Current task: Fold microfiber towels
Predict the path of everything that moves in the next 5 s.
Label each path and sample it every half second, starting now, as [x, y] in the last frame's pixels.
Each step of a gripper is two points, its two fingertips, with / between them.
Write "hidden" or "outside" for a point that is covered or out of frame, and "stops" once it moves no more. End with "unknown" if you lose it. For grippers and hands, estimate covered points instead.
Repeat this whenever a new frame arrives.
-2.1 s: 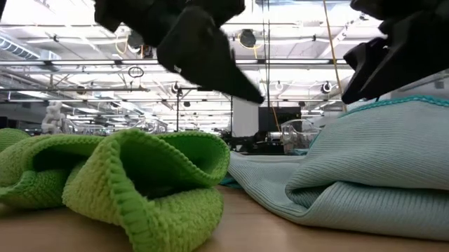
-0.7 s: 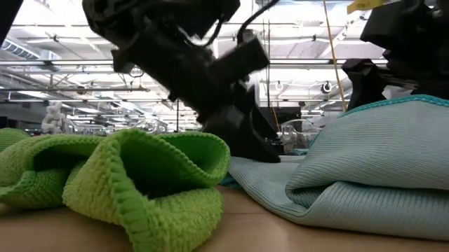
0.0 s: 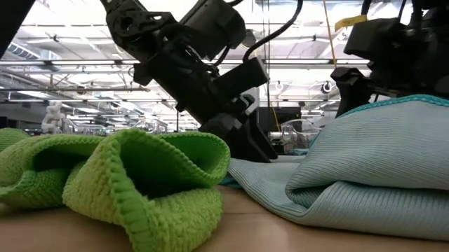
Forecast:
folded light blue towel: [298, 158] [298, 158] [298, 157] [296, 153] [295, 150] [299, 144] [303, 139] [311, 127] [316, 87] [315, 35] [315, 19]
robot's left gripper: [269, 167]/[265, 180] [267, 175]/[267, 176] [275, 166]/[275, 166] [280, 158]/[280, 158] [288, 149]/[288, 149] [288, 149]/[288, 149] [264, 102]/[269, 106] [250, 100]/[255, 105] [244, 102]/[255, 108] [257, 62]/[274, 65] [269, 2]/[292, 4]
robot's right gripper: [363, 156]/[333, 139] [367, 170]/[337, 149] [347, 167]/[322, 145] [341, 174]/[320, 156] [343, 179]/[323, 159] [334, 171]/[333, 170] [325, 152]/[324, 151] [322, 110]/[321, 109] [331, 51]/[331, 51] outside outside

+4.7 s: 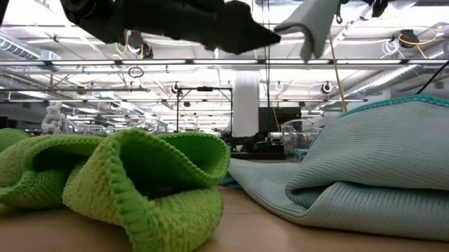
folded light blue towel: [316, 14] [314, 23] [313, 28] [312, 28] [311, 28] [307, 29] [307, 54] [293, 102] [272, 138] stops
robot's left gripper: [258, 34]/[280, 38] [267, 6]/[292, 6] [282, 7]/[310, 4] [294, 11]/[327, 12] [285, 33]/[309, 42] [278, 40]/[287, 47] [272, 48]/[272, 48] [266, 104]/[266, 104] [249, 118]/[249, 118] stops
robot's right gripper: outside outside outside outside outside outside [325, 19]/[325, 20] [351, 95]/[352, 100] [297, 69]/[302, 83] [254, 101]/[266, 109] [259, 125]/[267, 129]

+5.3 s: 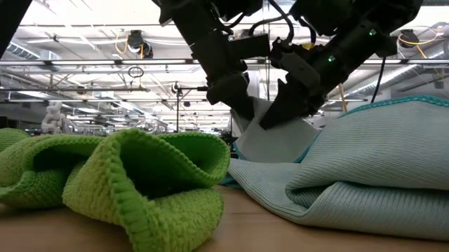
folded light blue towel: [274, 137] [287, 120] [319, 87] [318, 91] [317, 96] [315, 114] [312, 132] [315, 133] [317, 134] stops
robot's left gripper: [252, 116]/[252, 116] [236, 68]/[241, 74] [207, 84]/[216, 90] [208, 78]/[216, 83] [210, 76]/[218, 80] [211, 74]/[219, 78] [212, 71]/[219, 76] [213, 71]/[220, 76] [213, 71]/[219, 75] [214, 69]/[221, 73] [214, 68]/[221, 71]
robot's right gripper: [263, 127]/[264, 127] [295, 110]/[295, 110] [320, 74]/[320, 74] [328, 79]/[328, 79] [314, 81]/[314, 81] [309, 98]/[309, 98] [313, 118]/[313, 117] [314, 118]/[314, 118] [320, 123]/[319, 122] [320, 124]/[318, 121] [326, 125]/[321, 115]

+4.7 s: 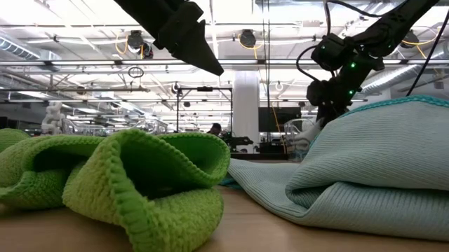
folded light blue towel: [319, 137] [319, 134] [320, 138] [321, 142] stops
robot's left gripper: [215, 69]/[222, 73] [212, 57]/[218, 58] [204, 50]/[209, 49] [205, 50]/[210, 49] [204, 50]/[210, 49] [204, 50]/[210, 49] [213, 45]/[219, 35] [212, 61]/[214, 43] [271, 105]/[305, 90] outside [370, 17]/outside
robot's right gripper: [322, 126]/[319, 121] [329, 116]/[324, 107] [339, 117]/[336, 111] [328, 112]/[328, 112] [334, 145]/[334, 145] [325, 110]/[325, 110] [309, 53]/[309, 53] [302, 43]/[302, 43] [327, 57]/[327, 57] [392, 24]/[392, 24] [393, 48]/[393, 48]

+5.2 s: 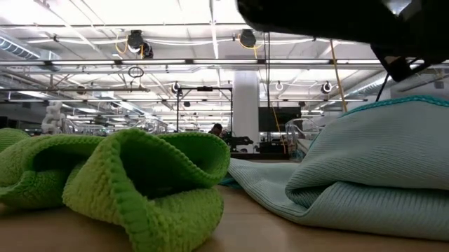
light blue towel with teal trim: [365, 172] [365, 178] [330, 97] [296, 101] [286, 107] [286, 106] [302, 102] [315, 103] [318, 115] [328, 108] [330, 104]
robot's left gripper: [395, 34]/outside [367, 117]/[373, 121] outside outside [267, 4]/[268, 4] [269, 2]/[270, 2] outside [276, 4]/[277, 4] [292, 18]/[295, 10] [297, 21]/outside outside
robot's right gripper: [381, 48]/[381, 48] [380, 49]/[380, 49] [345, 26]/[345, 26] [329, 7]/[317, 28] outside/[342, 18] [369, 67]/[351, 88] [325, 40]/[324, 41] outside [318, 32]/[317, 32] outside outside

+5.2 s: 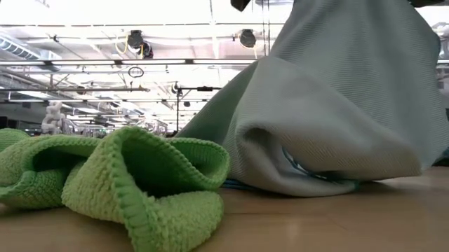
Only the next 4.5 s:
light blue towel with teal trim: [328, 104] [311, 121] [304, 123] [302, 120] [324, 110] [320, 107] [308, 107] [311, 106] [317, 105] [322, 103]
robot's left gripper: outside [318, 2]/[318, 2] [291, 9]/[291, 9] outside outside [282, 5]/[282, 5] [281, 24]/[294, 21] outside outside [273, 18]/outside
robot's right gripper: outside outside/[374, 12] [385, 70]/[359, 94] [407, 10]/[354, 61] [373, 50]/[332, 84] [346, 30]/[343, 32] [328, 34]/[327, 35] outside outside outside

